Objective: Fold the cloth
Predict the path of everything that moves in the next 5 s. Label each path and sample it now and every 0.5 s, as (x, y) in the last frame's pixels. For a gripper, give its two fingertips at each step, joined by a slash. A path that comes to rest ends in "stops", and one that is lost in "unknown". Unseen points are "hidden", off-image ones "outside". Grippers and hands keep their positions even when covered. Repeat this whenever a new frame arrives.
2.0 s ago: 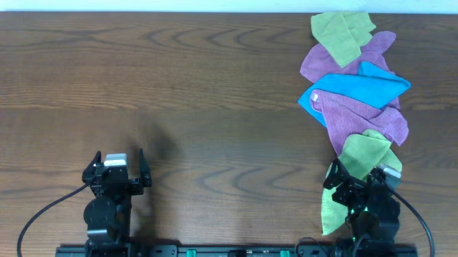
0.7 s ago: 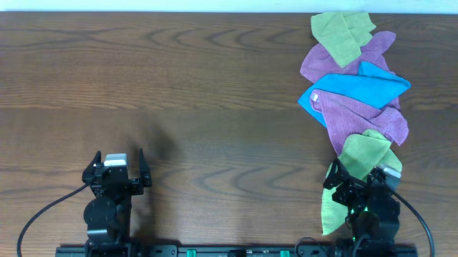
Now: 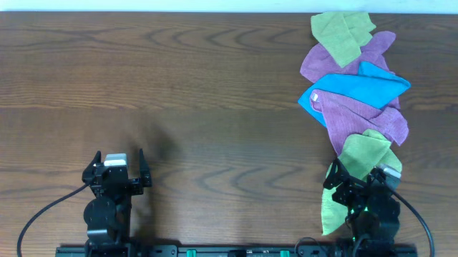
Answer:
light green cloth: (356, 176) (356, 176) (356, 176) (356, 176) (355, 175) (354, 170) (352, 164) (283, 64) (305, 104) (303, 74) (274, 96)
robot's right gripper: (337, 160)/(368, 175) (341, 149)/(371, 162) (349, 149)/(366, 170) (348, 166)/(369, 191) (359, 161)/(377, 178) (359, 161)/(369, 169) (363, 127)/(363, 127) (294, 51)/(294, 51) (309, 78)/(309, 78) (311, 48)/(311, 48) (244, 93)/(274, 77)

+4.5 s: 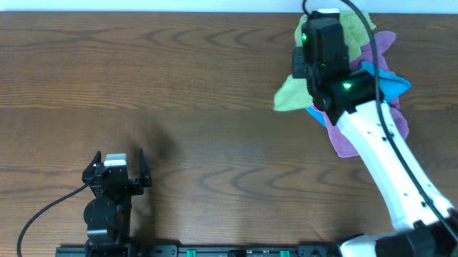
light green cloth: (303, 74) (274, 96) (246, 118) (235, 125) (235, 125) (235, 125) (235, 125) (243, 134) (250, 143) stops
robot's left gripper: (103, 151)/(142, 150) (103, 151)/(142, 150) (103, 151)/(142, 150) (103, 151)/(142, 150) (103, 151)/(142, 150) (103, 151)/(142, 150) (103, 151)/(142, 150) (103, 151)/(142, 150) (103, 151)/(142, 150) (103, 151)/(142, 150) (115, 149)/(152, 150)
robot's right gripper: (311, 48)/(311, 48) (244, 93)/(274, 77) (252, 118)/(272, 111) (270, 127)/(270, 127) (263, 134)/(263, 134) (275, 142)/(275, 142) (275, 151)/(275, 151) (281, 171)/(281, 171) (288, 190)/(288, 190) (289, 128)/(289, 128) (311, 141)/(311, 141)

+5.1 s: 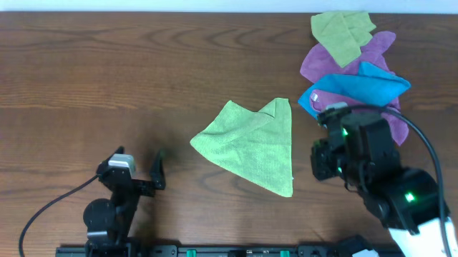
light green cloth: (251, 144) (251, 144) (251, 144) (251, 144) (251, 144) (251, 144) (250, 142) (241, 130) (226, 118) stops
robot's left gripper: (127, 146)/(162, 151) (151, 132)/(182, 147) (194, 75)/(224, 89) (221, 91)/(223, 92) (235, 104)/(236, 104) (234, 106)/(235, 107) (233, 105)/(234, 105) (191, 86)/(192, 87) (179, 78)/(180, 78) (172, 71)/(173, 71) (156, 93)/(156, 93)
robot's right gripper: (316, 145)/(316, 145) (306, 155)/(348, 146) (313, 146)/(358, 140) (316, 144)/(355, 141) (317, 144)/(354, 141) (318, 145)/(354, 143) (317, 145)/(355, 143) (315, 144)/(352, 142) (297, 125)/(326, 123) (294, 121)/(324, 117) (317, 124)/(348, 121)

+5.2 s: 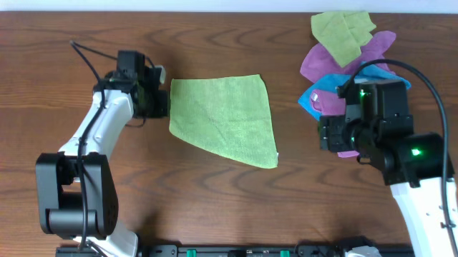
light green cloth: (226, 118) (226, 118) (226, 118) (226, 118) (226, 118) (227, 118) (231, 119) (235, 119) stops
robot's left gripper: (167, 109)/(168, 109) (160, 123)/(173, 122) (164, 114)/(182, 116) (151, 127)/(174, 121) (154, 117)/(177, 113) (172, 123)/(188, 118) (187, 137)/(197, 130) (196, 132)/(196, 123) (191, 128)/(198, 122) (201, 128)/(209, 118) (199, 116)/(207, 102)
robot's right gripper: (318, 127)/(349, 125) (308, 128)/(343, 124) (297, 129)/(332, 122) (296, 134)/(330, 125) (292, 127)/(324, 118) (291, 127)/(323, 119) (291, 126)/(323, 117) (291, 126)/(323, 117) (268, 102)/(294, 92) (249, 110)/(271, 101) (249, 110)/(271, 101)

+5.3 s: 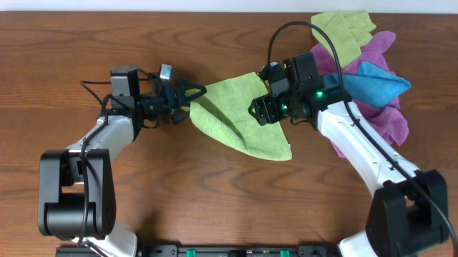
light green cloth: (238, 116) (238, 116) (237, 117) (238, 117) (238, 116) (238, 107) (238, 100) stops
robot's left gripper: (198, 105)/(206, 90) (193, 111)/(204, 94) (193, 111)/(204, 95) (196, 112)/(208, 96) (196, 112)/(208, 96) (196, 119)/(208, 103) (191, 118)/(206, 104) (183, 98)/(200, 91) (184, 97)/(185, 97) stops
robot's right gripper: (249, 111)/(271, 102) (252, 105)/(266, 99) (253, 92)/(253, 92) (251, 86)/(251, 86) (251, 92)/(251, 92) (248, 80)/(248, 80) (246, 71)/(246, 71) (246, 72)/(246, 72) stops

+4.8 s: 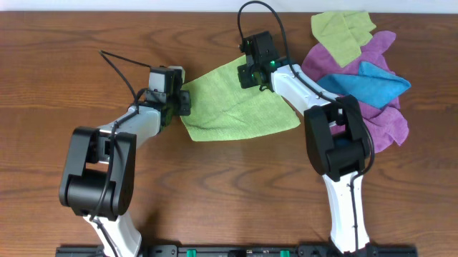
light green cloth: (236, 102) (234, 101) (231, 101) (231, 101) (231, 101) (231, 100) (223, 97) (214, 96) (210, 98) (210, 103) (210, 108)
robot's left gripper: (184, 98)/(184, 98) (184, 86)/(185, 86) (167, 65)/(168, 65) (171, 70)/(171, 70) (185, 91)/(185, 91) (181, 91)/(182, 91) (167, 87)/(168, 87) (152, 80)/(152, 80) (160, 84)/(161, 84) stops
robot's right gripper: (247, 75)/(247, 75) (247, 78)/(247, 78) (248, 79)/(248, 79) (250, 74)/(250, 74) (251, 77)/(251, 77) (245, 82)/(245, 82) (253, 85)/(253, 85) (244, 97)/(244, 97) (245, 101)/(245, 101) (252, 119)/(252, 119) (250, 143)/(250, 143)

